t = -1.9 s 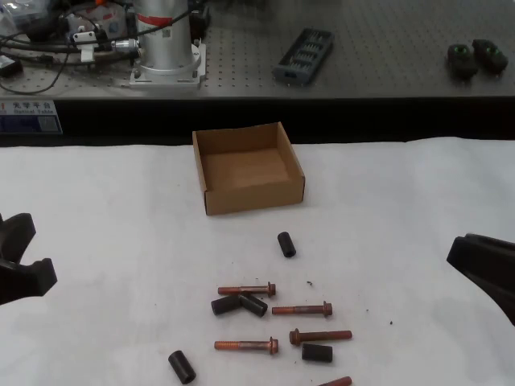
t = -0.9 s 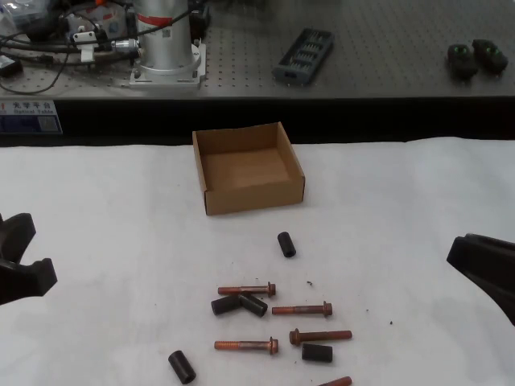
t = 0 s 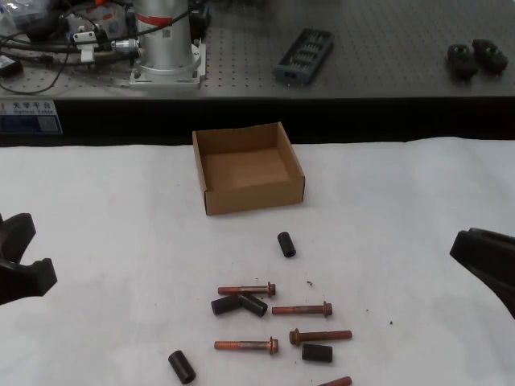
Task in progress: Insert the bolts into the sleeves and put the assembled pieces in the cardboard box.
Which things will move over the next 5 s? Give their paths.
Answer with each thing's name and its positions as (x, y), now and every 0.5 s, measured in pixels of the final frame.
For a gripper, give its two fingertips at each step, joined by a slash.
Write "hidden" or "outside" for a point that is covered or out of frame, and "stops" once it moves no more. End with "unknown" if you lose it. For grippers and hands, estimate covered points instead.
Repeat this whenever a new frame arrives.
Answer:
copper flange bolt: (333, 384) (333, 384) (333, 384) hidden hidden hidden hidden (333, 384) hidden (306, 371) (281, 214)
robot's left gripper: outside/(20, 228) (34, 210)/(56, 212) outside/(4, 140) outside/(1, 223) outside/(11, 225) outside/(12, 226) outside/(14, 227) outside outside outside (75, 271)/(86, 293)
robot's right gripper: (470, 239)/(478, 237) (401, 278)/(410, 275) (330, 278)/(339, 269) (329, 305)/(341, 298) (317, 374)/(327, 365) outside outside/(305, 384) outside/(300, 375) outside/(306, 379) (282, 352)/(284, 349) (272, 196)/(276, 195)

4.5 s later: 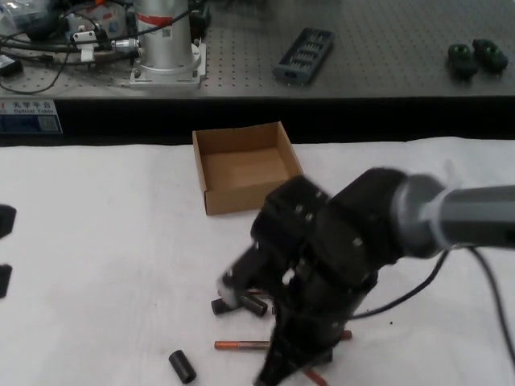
copper flange bolt: (306, 371) (281, 214) (326, 255) (362, 285) (361, 283) (361, 283) (361, 283) (361, 283) (361, 281) (350, 234) (314, 149)
black cylindrical sleeve: (182, 367) (182, 367) (182, 367) (182, 367) hidden hidden hidden hidden hidden (224, 310) (237, 202)
robot's left gripper: outside (75, 271)/(86, 293) (155, 351)/(152, 376) (173, 344)/(165, 376) (183, 350)/(169, 384) (181, 354)/(171, 380) (185, 366)/(179, 384) (193, 359)/outside (188, 379)/outside (208, 339)/(215, 352) (225, 197)/(236, 202)
robot's right gripper: (282, 352)/(284, 349) (272, 196)/(276, 195) (354, 248)/(358, 246) (360, 261)/(363, 258) (359, 260)/(362, 257) (359, 260)/(362, 257) (359, 260)/(362, 257) (359, 260)/(362, 257) (359, 260)/(362, 257) (353, 203)/(357, 201) (303, 111)/(306, 112)

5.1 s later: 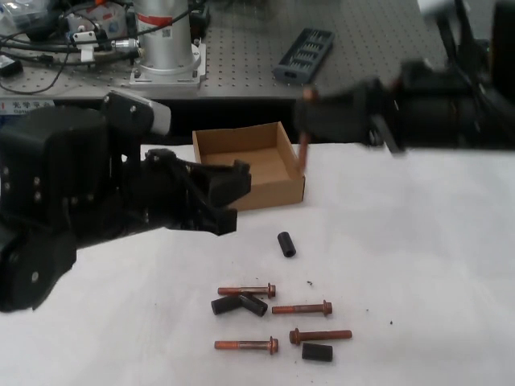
copper flange bolt: (306, 130) (276, 122) (256, 118) (259, 133) (262, 143) (262, 144) (262, 145) (264, 153) (263, 151) (246, 164) (262, 151)
black cylindrical sleeve: (240, 175) (237, 180) (240, 193) (250, 203) (255, 207) (258, 211) (260, 211) (260, 206) (261, 218) stops
robot's left gripper: (233, 184)/(244, 189) (222, 183)/(232, 186) (236, 204)/(245, 207) (247, 208)/(254, 211) (250, 213)/(257, 216) (252, 220)/(259, 223) (254, 222)/(261, 225) (257, 210)/(263, 214) (256, 225)/(263, 228) stops
robot's right gripper: (286, 80)/(289, 81) (259, 106)/(261, 107) (252, 104)/(254, 105) (256, 121)/(258, 122) (257, 126)/(259, 126) (257, 126)/(259, 126) (256, 128)/(258, 129) (259, 140)/(260, 140) (258, 134)/(260, 135) (240, 145)/(241, 145) (256, 134)/(257, 135)

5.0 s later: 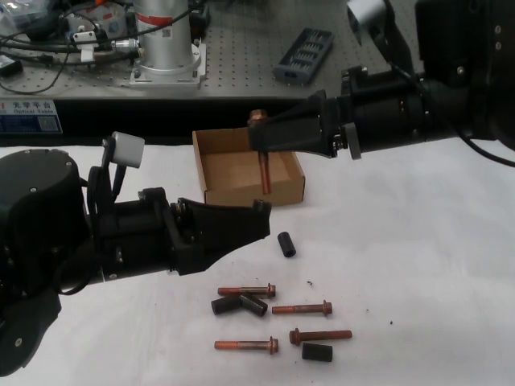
copper flange bolt: (262, 151) (261, 149) (259, 147) (256, 147) (242, 156) (253, 131) (253, 109) (233, 143) (238, 179) stops
black cylindrical sleeve: (262, 217) (261, 206) (260, 195) (256, 182) (242, 156) (255, 120) (257, 101) (236, 138) (240, 179) stops
robot's left gripper: (257, 224)/(263, 227) (258, 214)/(264, 217) (257, 208)/(263, 211) (252, 192)/(258, 192) (238, 178)/(246, 177) (253, 135)/(263, 135) (248, 105)/(258, 106) (228, 126)/(243, 129) (229, 148)/(249, 151) (195, 61)/(202, 60) (129, 147)/(138, 147)
robot's right gripper: (256, 134)/(257, 135) (255, 132)/(257, 133) (256, 135)/(257, 136) (256, 132)/(258, 132) (265, 113)/(274, 120) (354, 209)/(367, 211) (386, 333)/(401, 327) (376, 281)/(392, 280) (376, 275)/(392, 274) (343, 265)/(356, 268) (324, 243)/(340, 245)

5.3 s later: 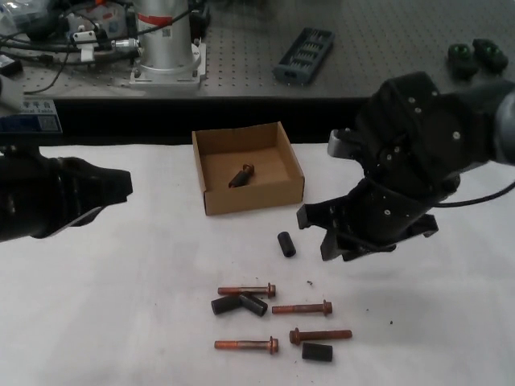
black cylindrical sleeve: (286, 244) (286, 244) (286, 244) (286, 244) (286, 244) (286, 244) (286, 244) (286, 244) (286, 245) (289, 235) (301, 195)
robot's left gripper: (115, 183)/(125, 182) (117, 180)/(126, 179) (120, 181)/(129, 180) (127, 183)/(135, 183) (129, 218)/(137, 220) (128, 220)/(137, 222) (128, 220)/(137, 222) (128, 220)/(137, 222) (128, 220)/(137, 222) (128, 220)/(137, 222) (97, 218)/(106, 222)
robot's right gripper: (324, 258)/(341, 258) (298, 232)/(314, 230) (303, 272)/(319, 269) (283, 279)/(298, 274) (275, 230)/(290, 226) (273, 218)/(288, 214) (275, 233)/(295, 229) (277, 236)/(291, 233) (280, 248)/(293, 245) (281, 250)/(290, 248) (311, 180)/(321, 179)

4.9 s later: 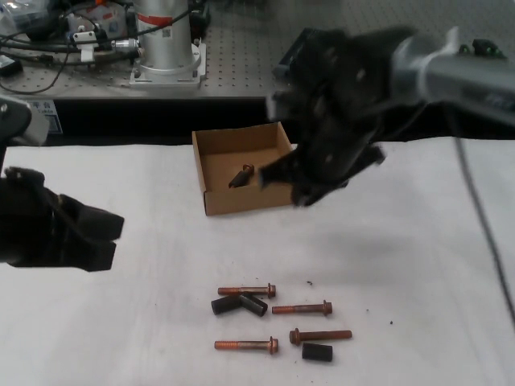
black cylindrical sleeve: (301, 195) hidden hidden (429, 273) (429, 280) stops
copper flange bolt: (303, 309) (303, 309) (303, 309) (303, 309) (303, 309) (303, 309) (303, 309) (304, 307) (308, 303) (302, 310) (289, 313)
robot's left gripper: (103, 226)/(112, 229) (124, 238)/(133, 242) (238, 264)/(253, 284) (276, 272)/(285, 292) (284, 302)/(290, 324) (300, 288)/(306, 310) (299, 302)/(305, 323) (302, 311)/(304, 317) (315, 294)/(320, 299) (296, 314)/(300, 319) (285, 311)/(292, 322)
robot's right gripper: (297, 201)/(306, 199) (346, 238)/(356, 237) (407, 254)/(418, 252) (428, 286)/(439, 284) stops

